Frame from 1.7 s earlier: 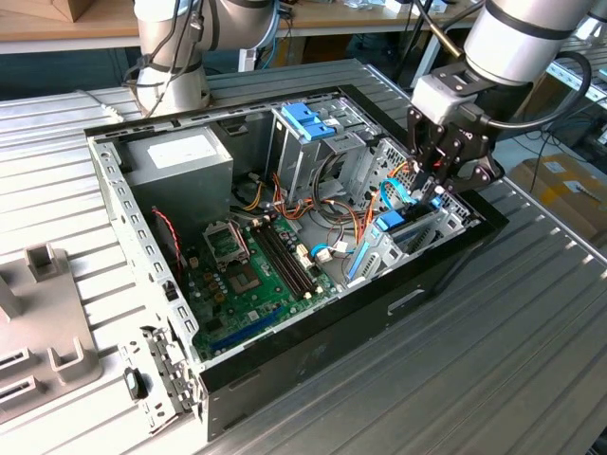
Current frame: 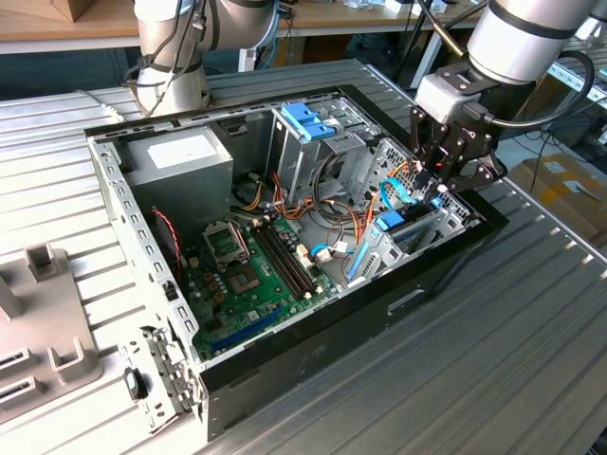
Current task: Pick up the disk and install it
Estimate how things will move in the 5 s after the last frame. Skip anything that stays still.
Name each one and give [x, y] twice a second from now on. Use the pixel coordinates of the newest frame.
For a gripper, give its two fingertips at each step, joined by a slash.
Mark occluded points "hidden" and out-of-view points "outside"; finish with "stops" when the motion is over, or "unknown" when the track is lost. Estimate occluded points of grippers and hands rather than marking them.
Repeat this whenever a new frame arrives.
gripper: [423, 184]/[433, 194] [423, 184]/[433, 194] [423, 183]/[433, 193] [423, 182]/[433, 192] [423, 179]/[433, 189] [423, 178]/[433, 187] [425, 177]/[436, 186] [428, 175]/[439, 185] stops

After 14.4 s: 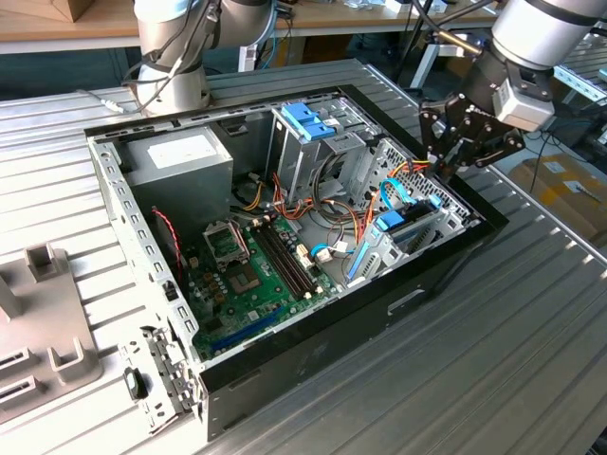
gripper: [432, 171]/[445, 175] [433, 170]/[447, 174] [434, 170]/[448, 174] [435, 170]/[448, 174] [436, 169]/[450, 173] [438, 169]/[451, 173] [439, 168]/[452, 172] [439, 168]/[453, 172] [439, 168]/[453, 172] [441, 166]/[454, 170] [443, 164]/[457, 168]

